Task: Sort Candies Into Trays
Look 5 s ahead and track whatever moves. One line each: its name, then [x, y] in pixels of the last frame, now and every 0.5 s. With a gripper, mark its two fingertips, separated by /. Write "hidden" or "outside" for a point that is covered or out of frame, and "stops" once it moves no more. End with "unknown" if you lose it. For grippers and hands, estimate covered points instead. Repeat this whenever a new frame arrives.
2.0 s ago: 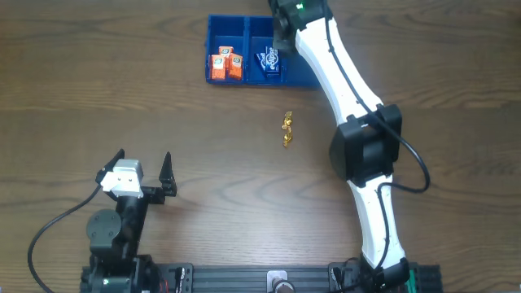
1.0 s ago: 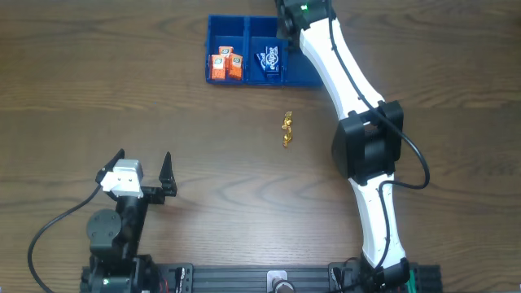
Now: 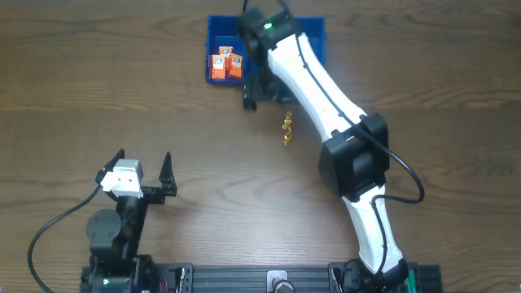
robot's right gripper: [258, 107]/[297, 104] [264, 144]/[299, 142] [269, 137]/[304, 138] [275, 135]/[296, 137] [283, 139]/[291, 139] [287, 142]/[293, 142] [301, 45]/[308, 46] [301, 39]/[306, 39] [286, 37]/[323, 38] [285, 53]/[328, 54] [268, 116]/[305, 116]

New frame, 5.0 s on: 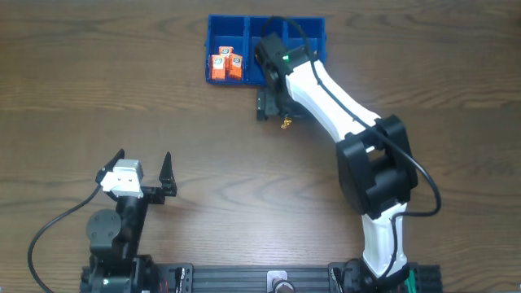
gold wrapped candy: [287, 120] [287, 120] [287, 120] [287, 122] hidden hidden [304, 70] stops
robot's right gripper: [268, 116]/[305, 116] [272, 117]/[307, 120] [280, 121]/[296, 123] [285, 123]/[291, 123] [297, 8]/[305, 9] [305, 30]/[311, 31] [288, 32]/[326, 33] outside/[464, 5] [396, 104]/[447, 116] [388, 137]/[435, 148] [368, 147]/[413, 150]

